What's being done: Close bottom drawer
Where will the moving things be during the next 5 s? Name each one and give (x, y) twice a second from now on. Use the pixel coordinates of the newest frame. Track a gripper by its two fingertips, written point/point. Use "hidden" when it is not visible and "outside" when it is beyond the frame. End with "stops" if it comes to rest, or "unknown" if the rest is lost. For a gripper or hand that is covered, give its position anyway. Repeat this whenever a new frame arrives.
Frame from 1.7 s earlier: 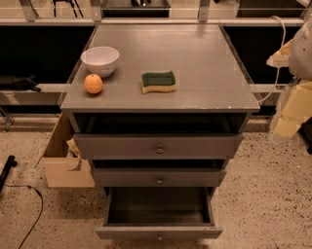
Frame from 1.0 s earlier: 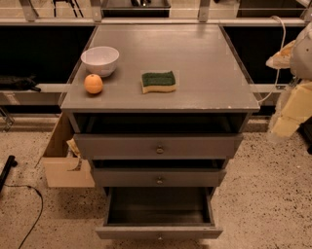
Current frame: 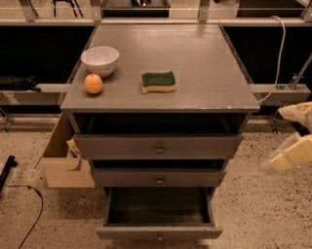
robot gripper: (279, 111)/(264, 170) (275, 117)/(260, 174) (271, 123)/(257, 179) (265, 133)/(251, 185) (254, 152)/(239, 196) (245, 167)/(228, 205) (243, 173)/(223, 209) (242, 177)/(220, 211) (242, 188)/(220, 217) (241, 203)/(218, 226) (234, 208)/(210, 229)

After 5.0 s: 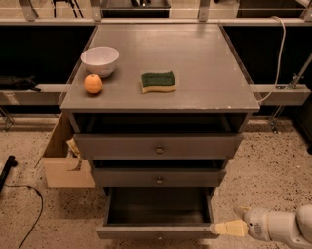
robot gripper: (234, 208)/(210, 229) (226, 211)/(202, 230) (221, 217)/(197, 233) (216, 226)/(193, 238) (210, 234)/(187, 246) (200, 237)/(183, 247) (196, 236)/(185, 247) (195, 235)/(185, 247) (195, 236)/(187, 247) (190, 234)/(183, 247) (189, 235)/(183, 247)

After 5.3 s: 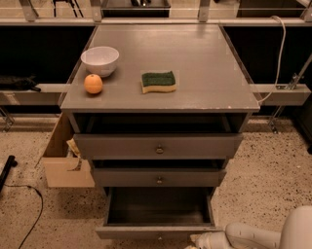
robot gripper: (191, 236)/(184, 247) (189, 238)/(183, 247) (183, 242)/(181, 247) (179, 245)/(179, 247) (180, 243)/(179, 246) (181, 241)/(181, 244) (182, 239)/(181, 242) (181, 236)/(180, 238) (179, 233)/(179, 236) stops

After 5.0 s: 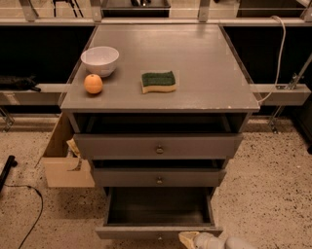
grey wooden drawer with knob: (159, 213) (159, 211) (159, 207) (159, 205) (159, 200) (159, 196) (159, 196) (159, 196) (159, 193) (159, 190) (159, 187)
robot gripper: (179, 233)/(179, 236) (185, 232)/(172, 243) (193, 227)/(169, 247) (187, 226)/(168, 242) (186, 218)/(164, 237) (184, 211)/(162, 231) (180, 213)/(163, 228) (184, 211)/(162, 231) (184, 207)/(160, 228) (182, 202)/(157, 223) (180, 197)/(154, 218)

